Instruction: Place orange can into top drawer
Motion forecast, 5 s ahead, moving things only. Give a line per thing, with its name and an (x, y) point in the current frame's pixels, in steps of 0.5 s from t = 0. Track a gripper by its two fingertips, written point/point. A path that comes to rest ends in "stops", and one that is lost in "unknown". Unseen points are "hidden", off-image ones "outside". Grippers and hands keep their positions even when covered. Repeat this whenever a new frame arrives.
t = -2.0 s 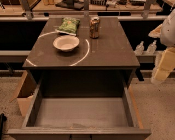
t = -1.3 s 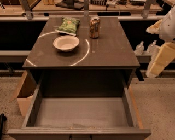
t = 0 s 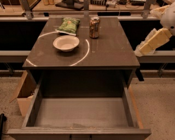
robot gripper: (137, 54)/(151, 12) (126, 52)/(143, 17) (115, 48)/(134, 21) (111, 46)/(130, 22) (110, 45)/(128, 22) (106, 42)/(125, 22) (101, 39)/(121, 21) (95, 35)/(114, 19) (90, 34)/(108, 19) (90, 33)/(105, 20) (93, 29)/(100, 23)

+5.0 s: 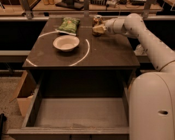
orange can: (97, 26) (100, 26) (102, 27) (104, 28) (105, 30) (104, 34) (102, 41) (98, 52) (96, 58) (94, 65) (87, 75)
robot gripper: (93, 29)/(100, 23) (96, 30)/(102, 23) (99, 30)/(104, 24) (102, 32)/(106, 26) (102, 35)/(107, 27) (102, 39)/(107, 30) (100, 47)/(106, 37) (96, 58)/(101, 49) (94, 65)/(100, 55) (91, 71)/(98, 62) (84, 82)/(91, 72)

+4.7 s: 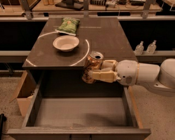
orange can: (92, 68) (84, 79) (79, 86) (77, 89) (77, 94) (76, 96) (74, 98) (73, 98) (73, 98) stops
robot gripper: (89, 74)/(97, 64) (81, 87)/(88, 76) (76, 93)/(83, 82) (74, 96)/(80, 85) (75, 100)/(80, 88) (74, 103)/(78, 90) (72, 105)/(77, 93) (71, 104)/(75, 93) (71, 104)/(75, 93) (71, 105)/(76, 93) (75, 112)/(86, 89)

